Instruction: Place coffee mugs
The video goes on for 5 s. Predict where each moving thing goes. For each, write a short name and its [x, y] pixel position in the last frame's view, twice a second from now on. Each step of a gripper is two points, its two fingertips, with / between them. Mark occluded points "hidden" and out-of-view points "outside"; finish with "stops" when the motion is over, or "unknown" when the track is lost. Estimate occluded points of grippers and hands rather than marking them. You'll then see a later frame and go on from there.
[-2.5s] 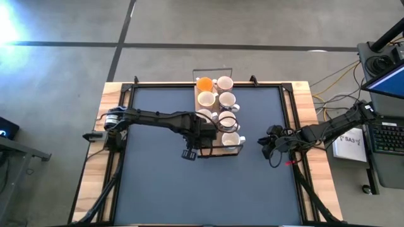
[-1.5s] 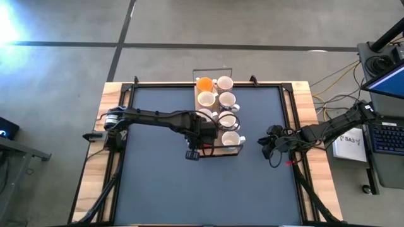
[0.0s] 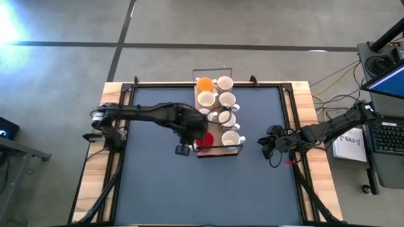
robot's left gripper: [195, 137]/[194, 140] [181, 136]/[180, 139] [172, 130]/[173, 132] [168, 129]/[169, 132] [168, 130]/[168, 132] [168, 130]/[168, 132] [165, 129]/[165, 132] [162, 129]/[162, 132] stops

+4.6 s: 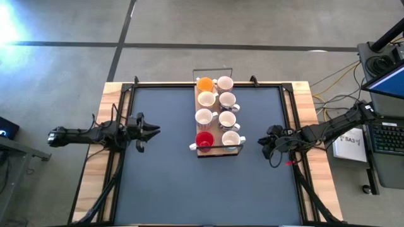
robot's right gripper: [258, 142]/[259, 141] [258, 142]/[259, 141] [258, 142]/[259, 141] [258, 142]/[259, 141] [255, 133]/[255, 132] [256, 127]/[257, 125] [261, 134]/[261, 132] [264, 146]/[263, 144] stops

